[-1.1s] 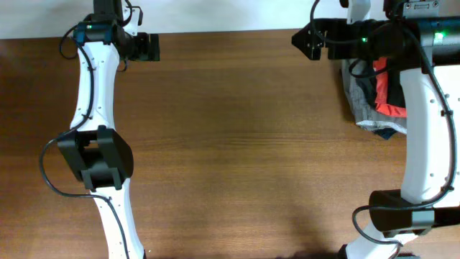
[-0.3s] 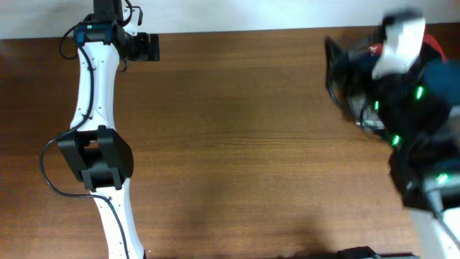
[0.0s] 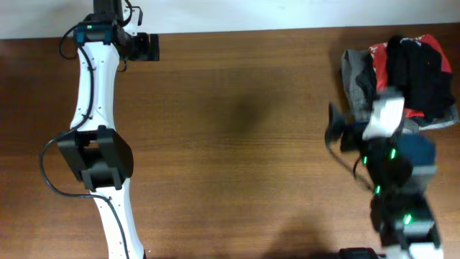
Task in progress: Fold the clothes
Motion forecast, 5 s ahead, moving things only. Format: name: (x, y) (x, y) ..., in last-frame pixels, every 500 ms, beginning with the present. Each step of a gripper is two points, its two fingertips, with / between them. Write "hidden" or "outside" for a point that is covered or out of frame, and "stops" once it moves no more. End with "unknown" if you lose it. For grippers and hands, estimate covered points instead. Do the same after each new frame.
robot's left gripper: (126, 51)/(158, 50) (126, 51)/(158, 50) (126, 51)/(158, 50) (126, 51)/(158, 50) (126, 51)/(158, 50) (124, 49)/(157, 48) outside (102, 79)/(144, 81) (106, 140)/(147, 140) (108, 158)/(147, 156) (110, 167)/(149, 165)
robot's right gripper: (331, 106)/(374, 100) (317, 154)/(354, 149) (318, 159)/(354, 153) stops

